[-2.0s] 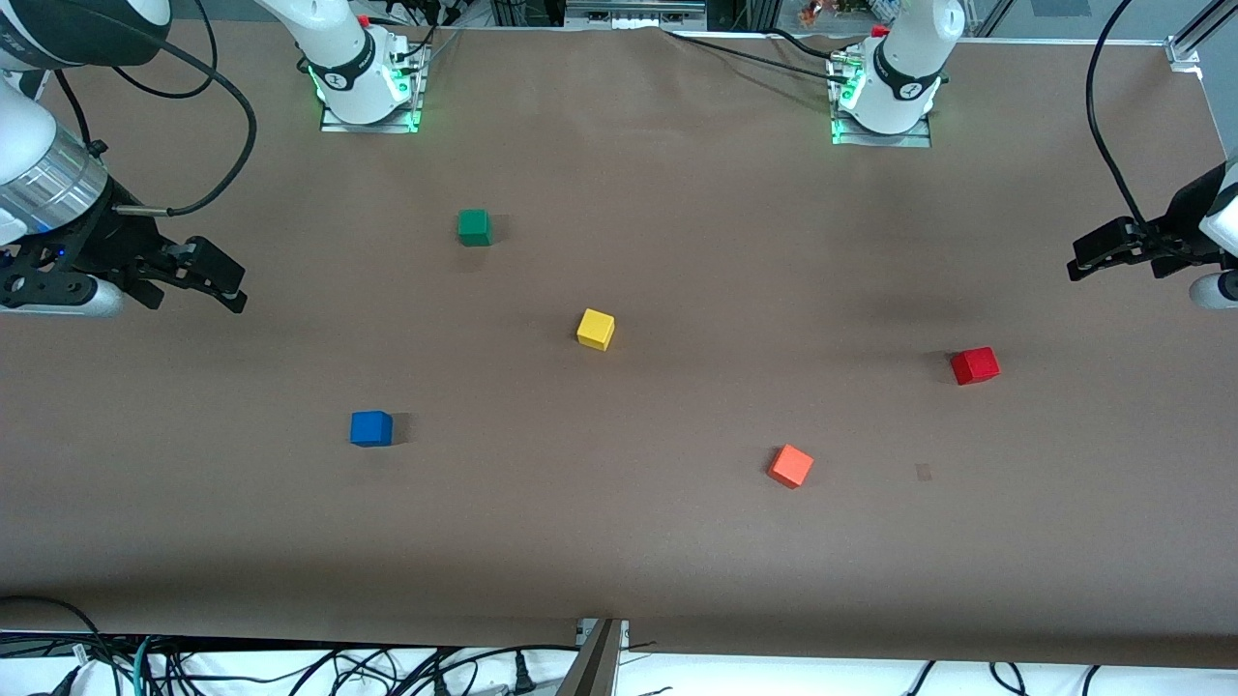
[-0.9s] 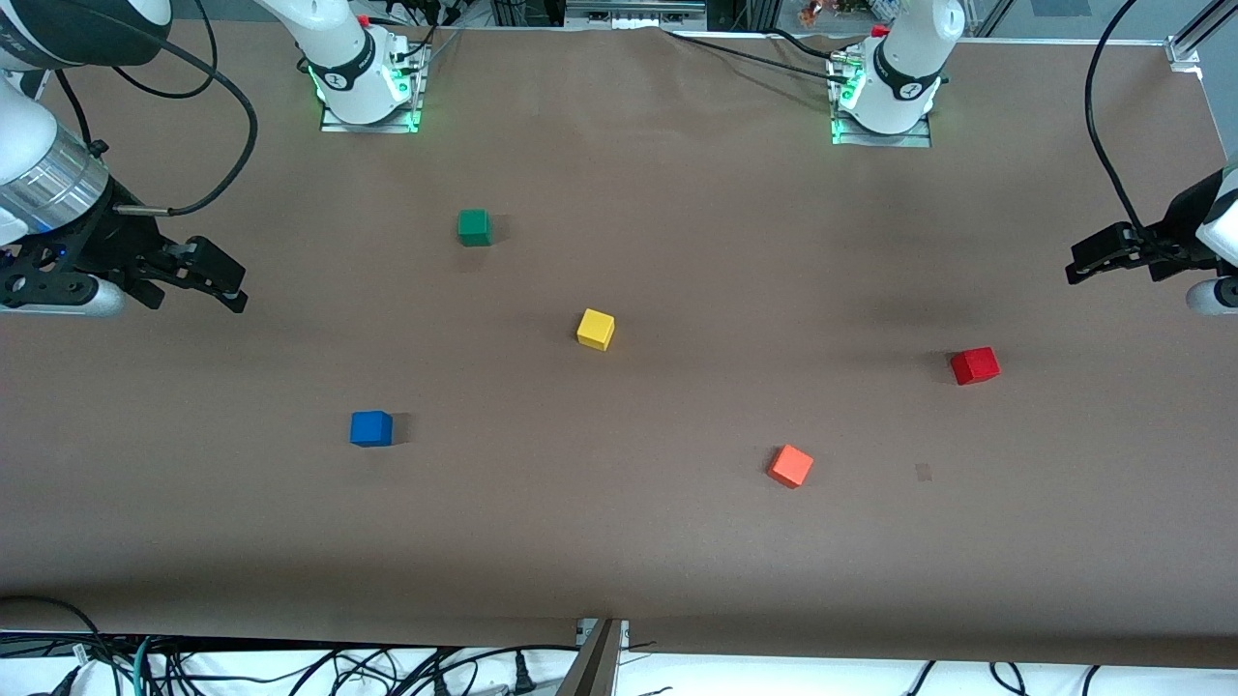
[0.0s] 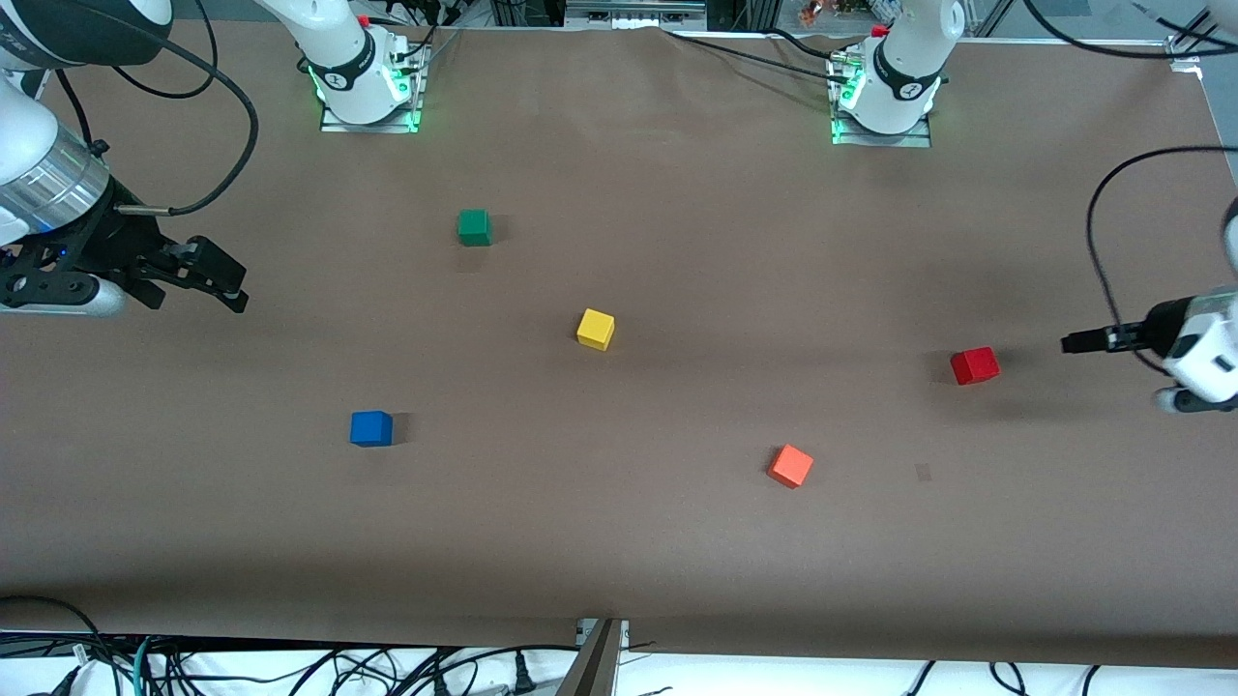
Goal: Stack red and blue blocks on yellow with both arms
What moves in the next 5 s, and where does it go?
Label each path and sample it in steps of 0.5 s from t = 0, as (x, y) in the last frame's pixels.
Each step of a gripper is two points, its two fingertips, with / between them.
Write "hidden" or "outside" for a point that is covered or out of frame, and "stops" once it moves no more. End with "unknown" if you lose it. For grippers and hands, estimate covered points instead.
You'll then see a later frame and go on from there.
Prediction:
red block: (975, 365) (975, 365) (975, 365) (975, 365) (974, 367) (970, 373) (934, 378) (802, 362) (640, 330) (588, 316) (580, 316)
robot's left gripper: (1066, 345)/(1124, 339) (1005, 357)/(1057, 351) (965, 352)/(1013, 345) (952, 356)/(1000, 348) (950, 358)/(995, 351) (955, 358)/(983, 354) (929, 369)/(959, 369) (784, 347)/(818, 349) (613, 307)/(645, 310) (567, 287)/(598, 292) (570, 293)/(599, 302)

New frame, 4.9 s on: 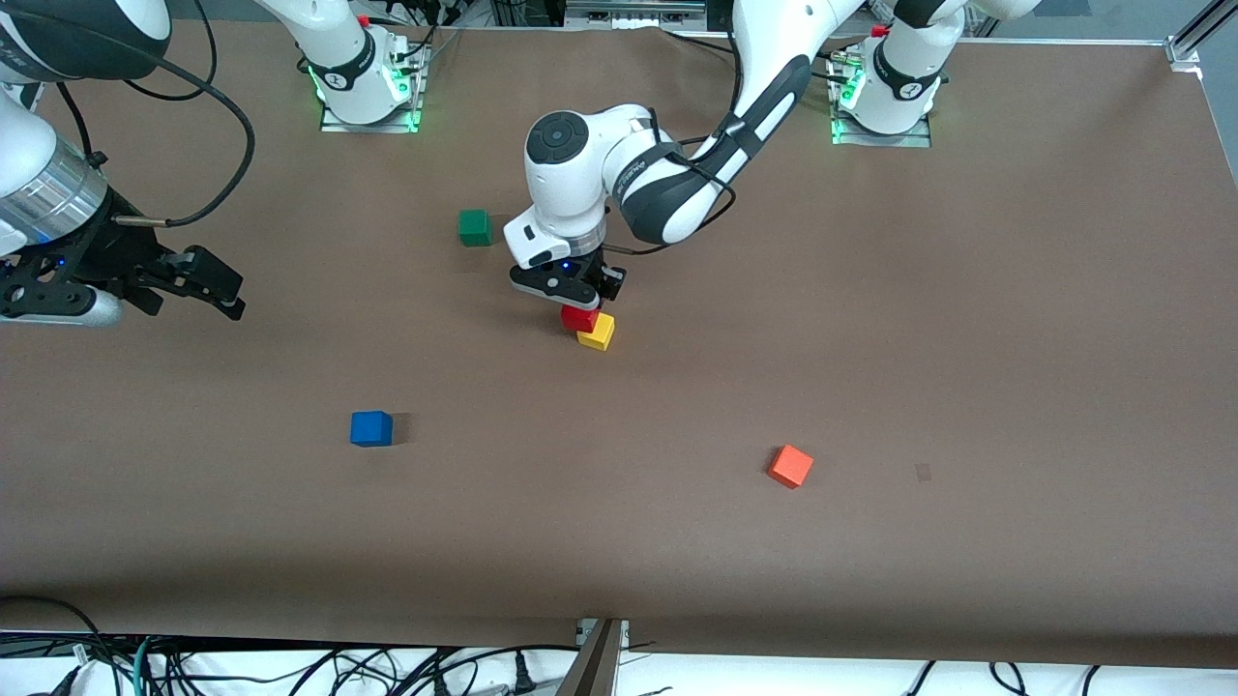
robot's left gripper: (568, 292)/(598, 300) (577, 297)/(605, 306) (582, 295)/(610, 305) (584, 297)/(612, 306) (583, 297)/(611, 307) (581, 298)/(609, 308) (573, 298)/(620, 313) (599, 334)/(658, 344) (749, 398)/(819, 391) (949, 366)/(1023, 341) (1057, 283)/(1145, 274)

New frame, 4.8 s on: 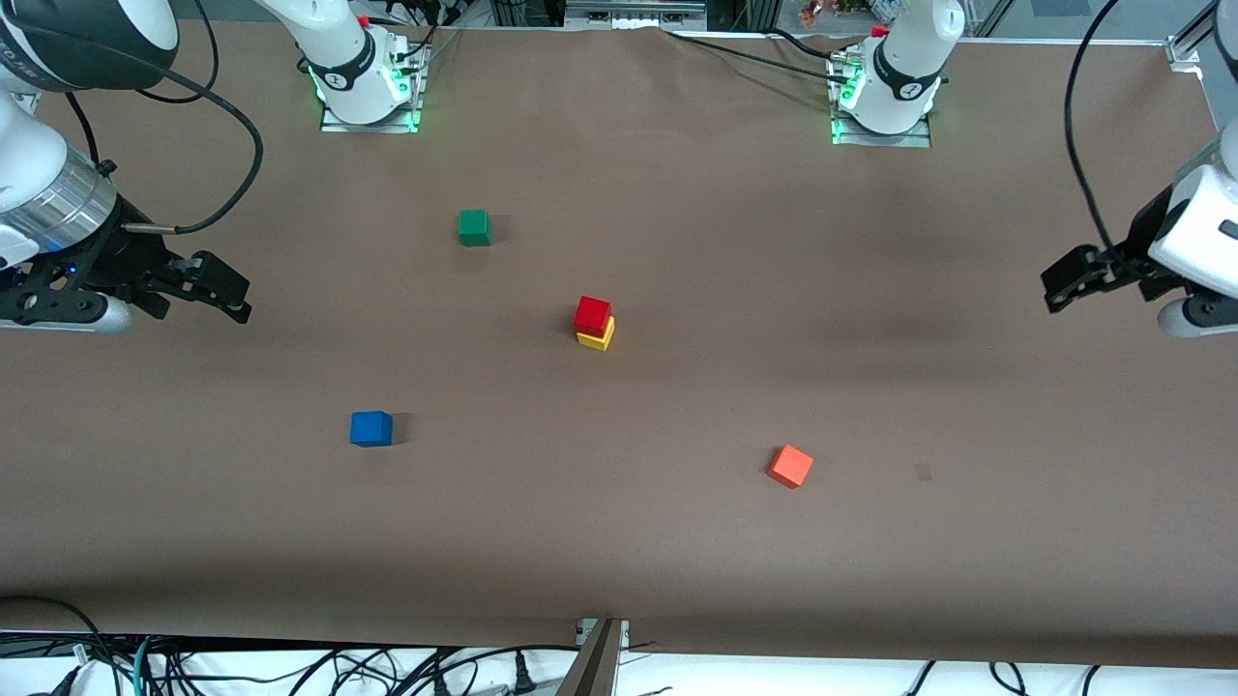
robot's left gripper: (1049, 305)/(1136, 293) (1052, 262)/(1134, 254) (1057, 267)/(1137, 257) (1051, 267)/(1130, 258) (1050, 269)/(1128, 260) (1047, 271)/(1126, 263) stops
robot's right gripper: (169, 312)/(243, 316) (169, 312)/(243, 316) (159, 315)/(235, 320) (162, 362)/(239, 368) (139, 363)/(219, 371) (181, 366)/(260, 370) (207, 369)/(281, 370) (286, 407)/(346, 406) (325, 435)/(380, 435) (350, 432)/(395, 433) (364, 430)/(394, 430)

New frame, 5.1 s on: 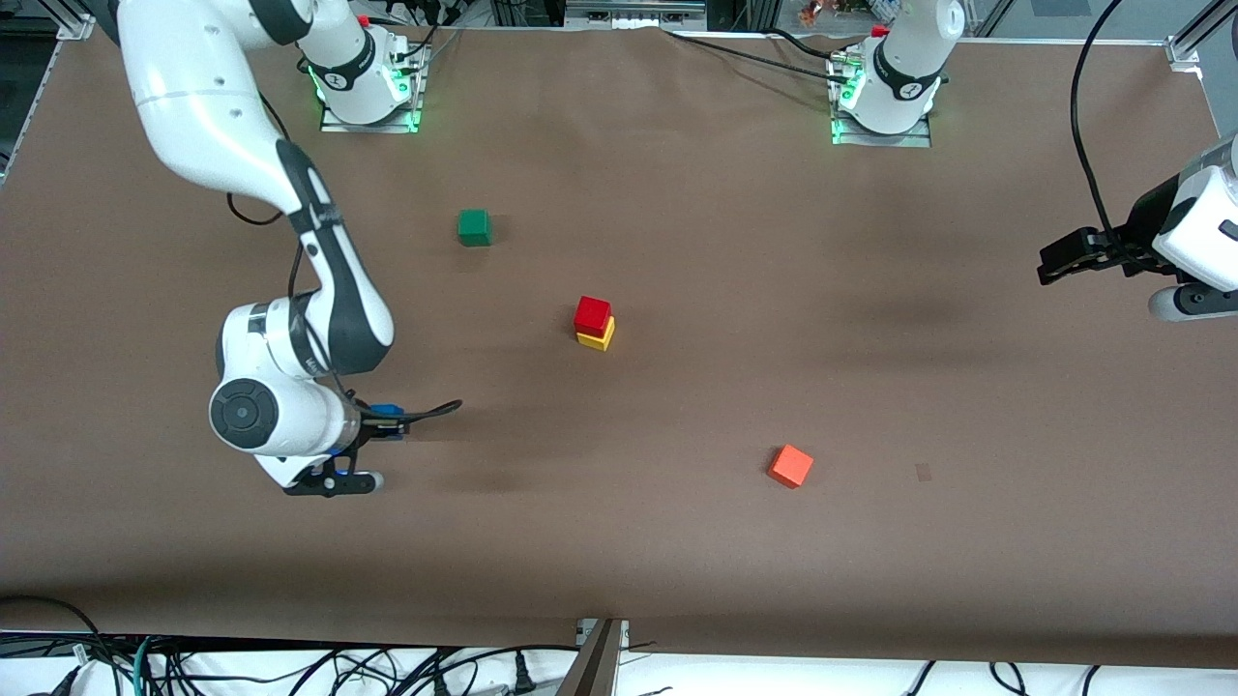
blue block: (383, 421) (477, 370) (556, 330) (590, 311) hidden hidden hidden hidden (592, 311) stops
robot's right gripper: (369, 426)/(400, 426) (464, 373)/(496, 378) (536, 330)/(567, 341) (570, 308)/(600, 320) (575, 308)/(604, 320) (576, 308)/(606, 318) (574, 309)/(604, 320) (565, 306)/(609, 323) (540, 303)/(593, 325) (450, 319)/(507, 349) (379, 321)/(437, 354)

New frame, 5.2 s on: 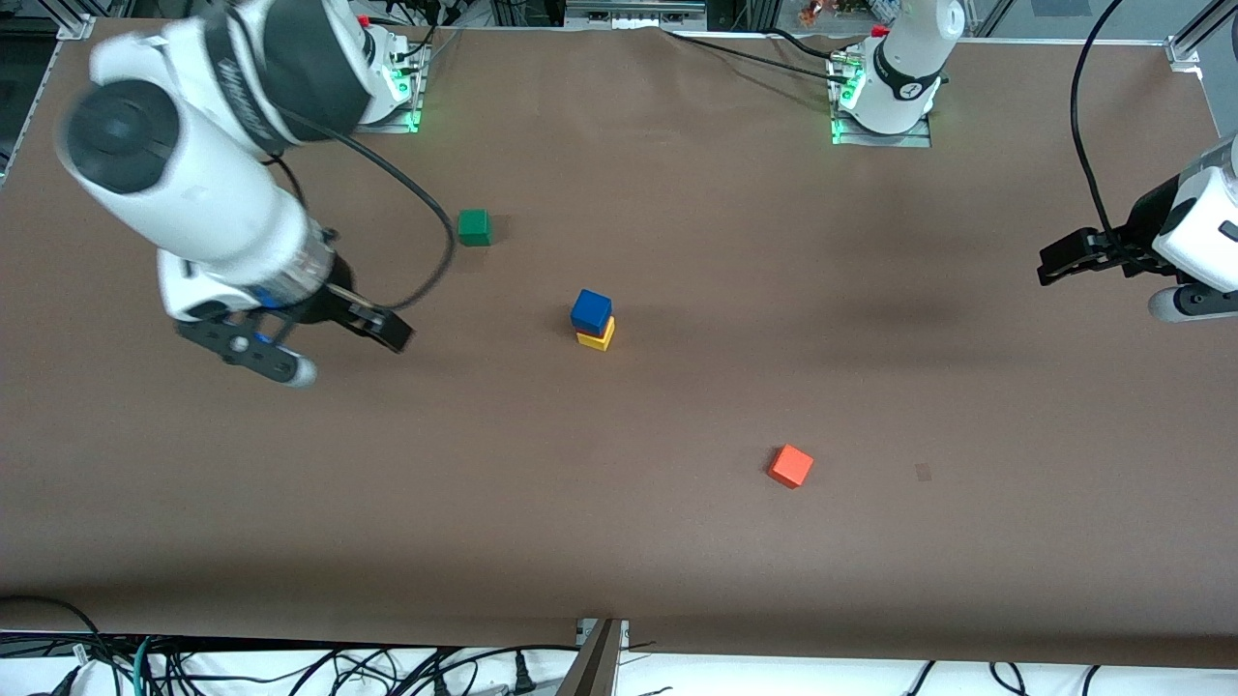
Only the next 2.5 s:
robot's right gripper: (330, 312)/(393, 342) (177, 241)/(249, 256) (131, 243)/(203, 251) (118, 245)/(194, 251) (119, 250)/(197, 248) unknown

